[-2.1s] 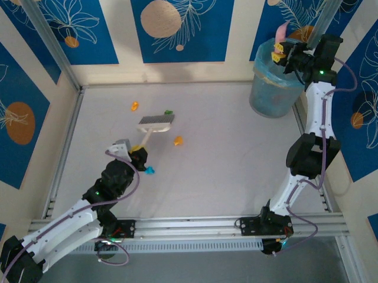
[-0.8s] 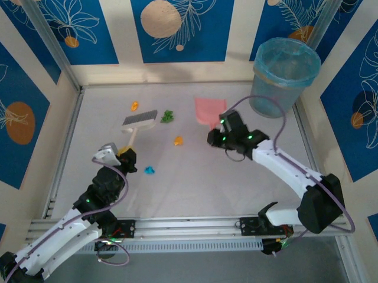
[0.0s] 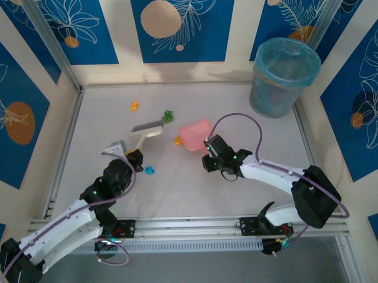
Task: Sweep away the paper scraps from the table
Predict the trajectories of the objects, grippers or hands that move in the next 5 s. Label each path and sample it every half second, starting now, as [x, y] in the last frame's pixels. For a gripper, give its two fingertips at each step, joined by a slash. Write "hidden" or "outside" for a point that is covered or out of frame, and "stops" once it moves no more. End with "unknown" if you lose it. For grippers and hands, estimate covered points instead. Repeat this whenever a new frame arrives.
white hand brush: [146, 132] [164, 130] [165, 129] [164, 131] [165, 133] [169, 135] [174, 137] [174, 138] [174, 139] [176, 140] [178, 141]
pink dustpan: [197, 137] [194, 140] [193, 143] [186, 144] [184, 166] [184, 160] [184, 159] [184, 159] [185, 159] [186, 160] [186, 162]
robot's left gripper: [134, 150]/[138, 149] [151, 140]/[155, 138] [154, 132]/[158, 131] [153, 133]/[158, 132] [154, 134]/[158, 133] [160, 135]/[164, 135] [164, 137]/[168, 137] [164, 138]/[169, 138] [164, 139]/[168, 139] [164, 139]/[168, 139] [167, 139]/[172, 139]
robot's right gripper: [206, 161]/[210, 160] [205, 163]/[209, 162] [206, 166]/[209, 164] [200, 168]/[204, 166] [200, 185]/[204, 184] [198, 184]/[202, 183] [199, 183]/[202, 181] stops

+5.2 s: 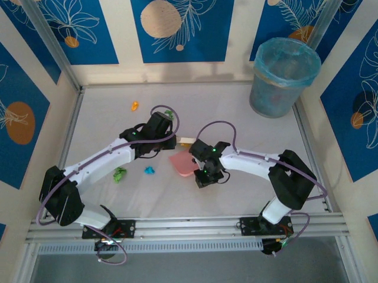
white hand brush: [179, 141] [179, 144] [180, 147] [182, 151] [184, 140] [186, 135] [186, 135] [187, 135] [188, 135] [187, 131] [187, 125]
pink dustpan: [187, 162] [190, 161] [193, 160] [194, 158] [195, 157] [196, 159] [197, 157] stops
orange paper scrap: [185, 143] [187, 142] [189, 143] [192, 145] [191, 141] [190, 134] stops
robot's left gripper: [169, 140]/[173, 140] [169, 144]/[173, 143] [170, 144]/[174, 144] [171, 152]/[175, 152] [166, 143]/[171, 143] [174, 136]/[178, 135] [174, 135]/[178, 135] [174, 135]/[178, 134] [174, 136]/[178, 135] [174, 135]/[178, 134] [171, 132]/[175, 131]
robot's right gripper: [202, 185]/[206, 183] [203, 181]/[207, 179] [208, 186]/[212, 185] [207, 182]/[211, 182] [206, 181]/[210, 180] [208, 183]/[212, 182] [204, 179]/[211, 178] [203, 178]/[216, 174] [203, 178]/[217, 174] [205, 176]/[213, 173] [207, 175]/[212, 173]

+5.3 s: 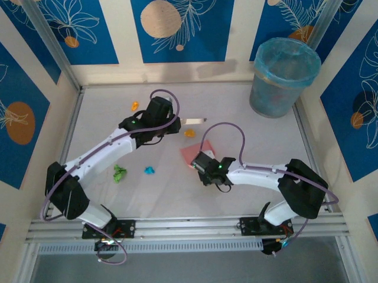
white hand brush: [187, 122] [188, 130] [189, 136] [184, 141] [165, 138] [150, 135] [151, 135] [151, 135] [152, 134] [147, 134] [140, 134]
pink dustpan: [198, 156] [197, 150] [197, 150] [200, 149] [206, 142] [218, 124] [242, 96] [265, 68] [283, 51] [257, 51] [229, 59]
orange paper scrap: [190, 133] [190, 134] [194, 138] [198, 145] [203, 138] [207, 131] hidden hidden hidden hidden hidden
robot's left gripper: [173, 123]/[177, 122] [175, 127]/[180, 127] [178, 136]/[182, 135] [172, 142]/[176, 142] [144, 149]/[148, 148] [136, 151]/[140, 150] [137, 151]/[141, 150] [137, 150]/[141, 149] [138, 149]/[141, 149] [138, 149]/[142, 149] [127, 151]/[131, 150]
robot's right gripper: [207, 174]/[211, 173] [207, 167]/[211, 165] [207, 168]/[211, 166] [210, 168]/[214, 166] [213, 164]/[218, 163] [220, 138]/[225, 137] [260, 84]/[264, 87] [271, 61]/[271, 66] [274, 63]/[272, 68] [275, 58]/[274, 63] [217, 92]/[220, 94]

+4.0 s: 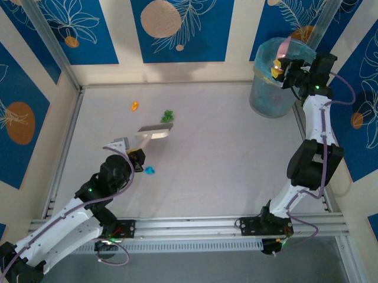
white hand brush: [152, 134] [146, 134] [140, 134] [133, 134] [132, 131] [150, 117] [165, 111] [175, 125] [180, 129] [167, 122] [154, 127]
pink dustpan: [283, 51] [255, 51] [228, 62] [205, 106] [187, 139] [185, 140] [182, 141] [181, 141] [182, 140] [184, 139] [197, 131]
dark green paper scrap: [167, 117] [167, 117] [167, 117] [167, 117] [167, 117] [167, 117] [168, 119] [173, 132] [179, 140] [184, 142] [196, 133]
robot's left gripper: [138, 149]/[141, 149] [138, 149]/[142, 149] [126, 151]/[130, 150] [121, 152]/[125, 151] [127, 144]/[132, 142] [154, 109]/[158, 108] [162, 111]/[166, 110] [165, 124]/[169, 123] [170, 133]/[173, 132] [155, 127]/[159, 125] [141, 149]/[145, 148]
robot's right gripper: [274, 62]/[272, 68] [275, 58]/[273, 63] [215, 96]/[218, 98] [202, 153]/[206, 152] [197, 157]/[201, 155] [196, 159]/[200, 157] [195, 159]/[199, 157] [194, 158]/[198, 156] [195, 157]/[198, 155] [197, 157]/[201, 155] [205, 152]/[209, 151]

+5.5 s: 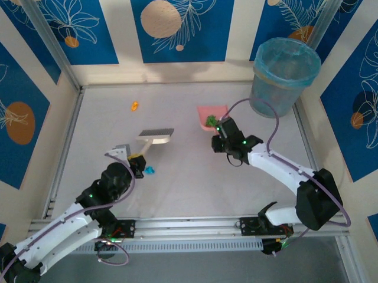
white hand brush: [152, 140] [158, 141] [158, 138] [158, 138] [157, 139] [140, 136] [124, 135] [119, 129] [126, 112] [129, 97] [136, 99]
pink dustpan: [213, 119] [260, 54] [287, 45] [289, 51] [277, 31] [190, 94] [184, 118] [174, 138] [165, 146] stops
dark green paper scrap: [212, 121] [266, 60] hidden hidden hidden hidden hidden hidden hidden hidden hidden
robot's left gripper: [138, 155]/[142, 154] [142, 155]/[146, 155] [140, 154]/[144, 154] [140, 154]/[144, 154] [140, 154]/[143, 154] [127, 156]/[130, 155] [112, 158]/[116, 156] [114, 148]/[119, 146] [121, 115]/[124, 112] [124, 97]/[127, 94] [129, 97]/[133, 95]
robot's right gripper: [216, 141]/[221, 141] [251, 80]/[256, 83] [278, 62]/[278, 67] [281, 60]/[280, 65] [268, 51]/[268, 56] [199, 119]/[203, 118] [198, 150]/[203, 148] [185, 158]/[189, 155] [182, 163]/[185, 160] stops

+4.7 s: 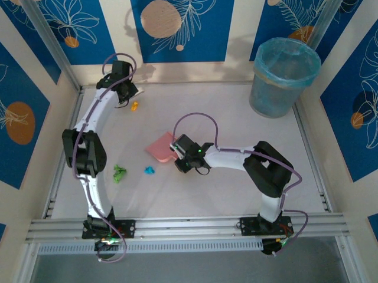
white hand brush: [131, 94] [139, 103] [167, 123] [169, 126] [161, 124] [150, 123] [153, 129] [157, 134] [160, 139] [160, 140] [157, 140]
pink dustpan: [164, 148] [165, 147] [170, 144] [175, 139] [183, 133] [197, 121] [226, 94] [256, 67] [278, 45] [267, 45] [245, 61]
oblong orange paper scrap: [135, 106] [135, 108] [167, 128] [174, 137] [183, 137] [191, 132] hidden hidden hidden hidden hidden
robot's left gripper: [125, 94]/[128, 92] [134, 101]/[137, 99] [158, 123]/[161, 121] [158, 131]/[161, 129] [154, 128]/[157, 126] [133, 142]/[136, 141] [138, 153]/[142, 152] [142, 153]/[145, 153] stops
robot's right gripper: [180, 164]/[183, 162] [182, 163]/[185, 160] [184, 160]/[188, 157] [189, 157]/[193, 155] [192, 156]/[196, 154] [204, 147]/[208, 145] [221, 138]/[225, 138] [249, 79]/[254, 82] [272, 60]/[272, 65] [280, 57]/[278, 62] [230, 85]/[232, 88]

